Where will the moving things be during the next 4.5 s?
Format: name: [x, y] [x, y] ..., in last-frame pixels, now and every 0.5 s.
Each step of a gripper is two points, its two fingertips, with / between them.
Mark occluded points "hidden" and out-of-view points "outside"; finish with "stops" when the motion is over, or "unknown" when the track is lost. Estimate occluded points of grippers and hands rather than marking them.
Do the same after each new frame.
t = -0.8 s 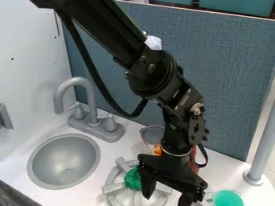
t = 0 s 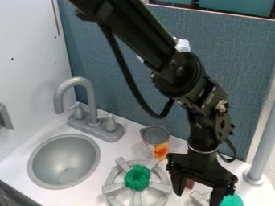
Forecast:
green plastic cup: [228, 203] [228, 203] [229, 203] [227, 203] [226, 204] [218, 204] hidden hidden hidden hidden
black robot gripper: [179, 196]/[214, 204] [191, 194]/[225, 204] [198, 199]/[227, 204] [204, 204]/[221, 204] [206, 204]/[218, 204] [194, 204]/[205, 204] outside outside outside outside

